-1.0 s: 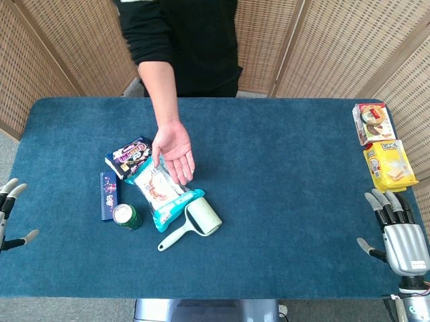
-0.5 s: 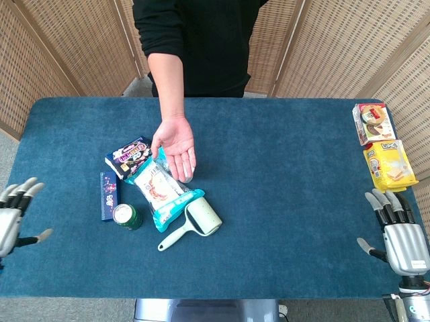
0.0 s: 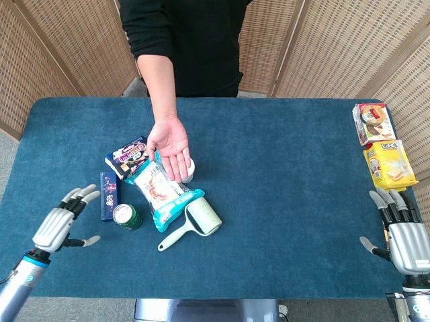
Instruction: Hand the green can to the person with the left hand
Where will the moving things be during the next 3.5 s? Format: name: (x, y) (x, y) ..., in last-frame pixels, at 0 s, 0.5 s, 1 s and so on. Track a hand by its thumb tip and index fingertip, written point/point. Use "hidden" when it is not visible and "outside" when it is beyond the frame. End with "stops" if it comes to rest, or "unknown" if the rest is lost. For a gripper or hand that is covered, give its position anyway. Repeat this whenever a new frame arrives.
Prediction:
green can: (128, 217) (128, 217) (128, 215) (129, 210) (134, 192) (143, 152) (159, 149) (163, 148)
left robot hand: (99, 237)/(99, 193) (119, 235)/(120, 193) (128, 229)/(130, 194) (130, 224)/(132, 195) (137, 208)/(138, 175) (147, 168)/(148, 132) (161, 166)/(163, 132) (148, 166)/(148, 113)
person's hand: (153, 160)/(172, 180) (155, 159)/(172, 179) (156, 159)/(173, 178) (154, 159)/(171, 178) (153, 159)/(168, 178) (151, 158)/(166, 178) (146, 155)/(163, 169) (149, 154)/(167, 168)

